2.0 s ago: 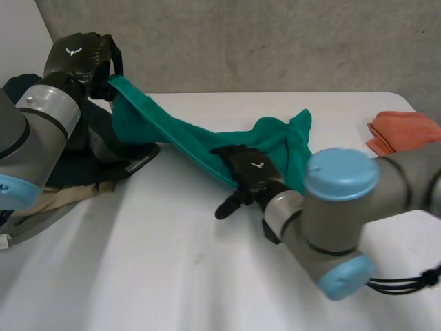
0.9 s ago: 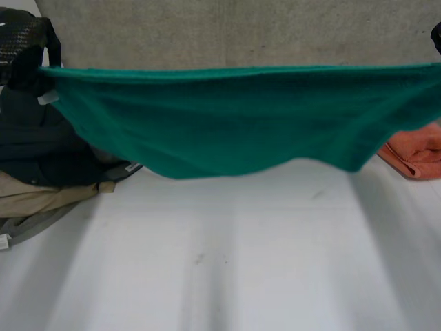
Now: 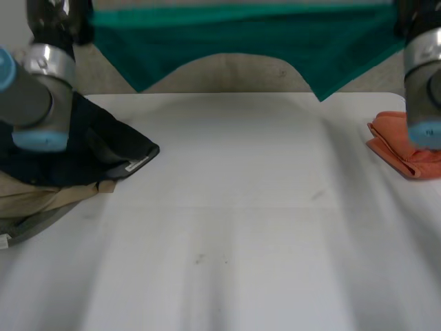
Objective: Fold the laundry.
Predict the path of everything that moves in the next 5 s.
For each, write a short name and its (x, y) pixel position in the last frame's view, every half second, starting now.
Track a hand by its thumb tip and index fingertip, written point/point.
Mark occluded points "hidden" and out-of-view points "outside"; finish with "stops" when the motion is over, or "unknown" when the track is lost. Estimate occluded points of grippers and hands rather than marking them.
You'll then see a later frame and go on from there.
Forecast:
teal towel: (245, 38) (247, 192) (245, 196) (238, 182) (250, 188) (273, 192) (249, 198) (232, 203) (234, 206) (224, 211) (224, 211)
left robot hand: (88, 36)/(92, 19) (110, 228)/(123, 215) (111, 201)/(123, 182) (131, 169)/(140, 136) (134, 186)/(144, 128) (130, 185)/(140, 123) (140, 190)/(151, 126) (162, 193)/(176, 128) (176, 187)/(191, 118) (194, 180)/(210, 109) (207, 183)/(233, 111)
right robot hand: (400, 33)/(396, 10) (393, 229)/(362, 207) (384, 191)/(361, 170) (356, 167)/(338, 136) (374, 185)/(352, 142) (375, 146)/(358, 117) (285, 179)/(260, 145) (270, 208)/(240, 164) (259, 198)/(237, 154) (244, 209)/(223, 143) (246, 222)/(221, 163)

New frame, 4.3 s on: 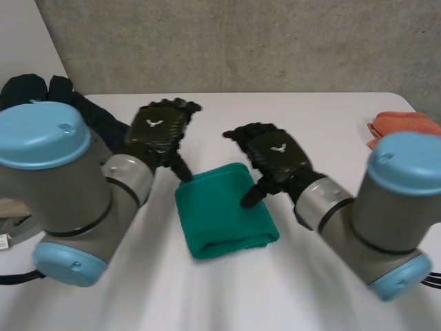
teal towel: (224, 211) (224, 211) (223, 211) (223, 210) (298, 127) (372, 43) (415, 119) (424, 134) stops
left robot hand: (188, 179)/(201, 108) (202, 182)/(223, 111) (216, 185)/(246, 113) (229, 188)/(269, 115) (228, 171)/(269, 94) (227, 154)/(269, 72) (232, 169)/(275, 93) (156, 149)/(189, 85) (59, 120)/(80, 70) (88, 107)/(101, 78) (90, 116)/(100, 95)
right robot hand: (244, 203)/(224, 134) (245, 217)/(222, 155) (247, 231)/(220, 176) (248, 244)/(218, 197) (320, 151)/(300, 114) (391, 59)/(383, 31) outside outside (316, 176)/(285, 112) (327, 192)/(298, 128) (337, 196)/(312, 131)

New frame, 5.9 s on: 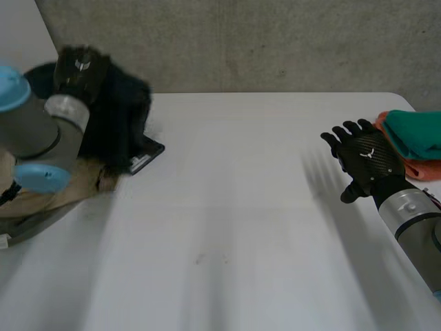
dark navy shorts: (98, 116) (254, 179) (256, 178) (258, 176) (246, 143) (228, 156) (235, 178) (236, 177) (233, 158) (225, 78) (225, 119)
left robot hand: (98, 95)/(109, 74) (270, 181)/(291, 129) (253, 176)/(272, 127) (236, 171)/(252, 125) (209, 134)/(222, 106) (178, 195)/(193, 162) (151, 225)/(166, 190) (150, 225)/(165, 200) (119, 128)/(132, 102) outside (141, 233)/(157, 207)
right robot hand: (343, 199)/(322, 135) (363, 190)/(348, 125) (344, 193)/(327, 137) (325, 196)/(306, 150) (311, 138)/(293, 110) (309, 179)/(292, 151) (320, 222)/(305, 195) (324, 217)/(311, 190) (355, 131)/(333, 104) outside (310, 214)/(291, 188)

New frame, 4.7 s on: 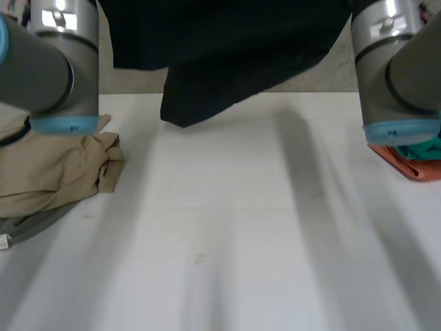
dark navy shorts: (220, 38) (229, 174) (238, 233) (244, 206) (249, 179) (262, 183) (262, 186) (262, 186) (254, 185) (239, 191) (226, 198)
left robot hand: outside (141, 233)/(157, 207) (140, 288)/(164, 252) (158, 230)/(177, 182) (176, 171)/(189, 112) (176, 183)/(189, 116) (174, 180)/(185, 109) (176, 184)/(187, 113) (170, 168)/(180, 93) (180, 152)/(190, 76) (191, 172)/(200, 106)
right robot hand: outside (310, 214)/(291, 188) (369, 297)/(329, 262) (355, 240)/(327, 203) (341, 183)/(325, 143) (362, 207)/(349, 165) (350, 200)/(325, 146) (355, 219)/(344, 181) (298, 186)/(278, 153) (261, 173)/(238, 122) (251, 191)/(230, 129)

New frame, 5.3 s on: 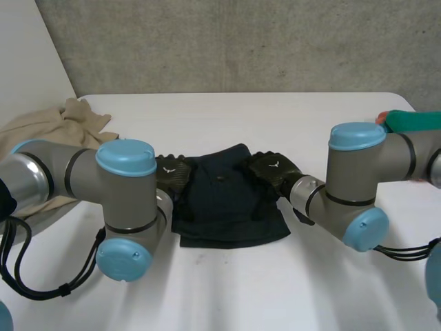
teal towel: (424, 134) (424, 134) (424, 134) (424, 135) (423, 139) (422, 143) stops
dark navy shorts: (226, 199) (226, 199) (224, 191) (236, 178) (312, 161) (388, 143) (418, 137) stops
khaki shorts: (56, 159) (56, 159) (56, 159) (56, 159) (56, 159) (56, 159) (56, 159) (56, 159) (60, 155) (57, 159) (65, 154)
left robot hand: (189, 217)/(195, 165) (202, 165)/(230, 85) (215, 159)/(256, 78) (213, 159)/(258, 83) (224, 163)/(269, 82) (236, 166)/(280, 82) (255, 145)/(305, 41) (94, 139)/(114, 69) (57, 150)/(68, 122) (196, 134)/(203, 115) (158, 130)/(165, 112)
right robot hand: (256, 216)/(238, 166) (267, 206)/(240, 147) (254, 226)/(230, 180) (248, 197)/(232, 164) outside outside outside (306, 207)/(265, 147) (309, 231)/(269, 173) (320, 230)/(283, 171) (322, 229)/(287, 170)

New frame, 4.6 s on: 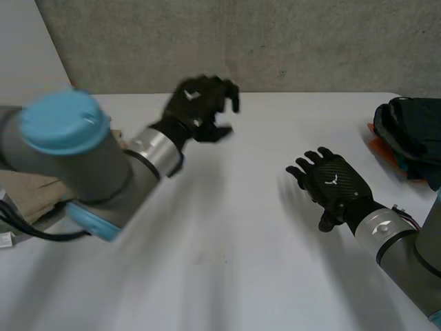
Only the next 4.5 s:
khaki shorts: (56, 160) (67, 152) (115, 155) (237, 189) (250, 207) (251, 208) (257, 189) (261, 168) (257, 188) (256, 197)
left robot hand: (230, 130)/(236, 110) (141, 130)/(147, 112) (108, 133)/(115, 114) (209, 156)/(221, 114) (179, 195)/(196, 120) (175, 212)/(188, 152) (169, 207)/(177, 185) (229, 223)/(241, 180) (200, 219)/(219, 165) (171, 189)/(185, 158)
right robot hand: (322, 228)/(287, 169) (322, 230)/(287, 170) (322, 230)/(290, 170) (334, 213)/(308, 150) (351, 191)/(324, 125) (341, 208)/(310, 158) (322, 177)/(316, 152) (310, 123)/(297, 78) (310, 196)/(296, 133) (292, 261)/(280, 214)

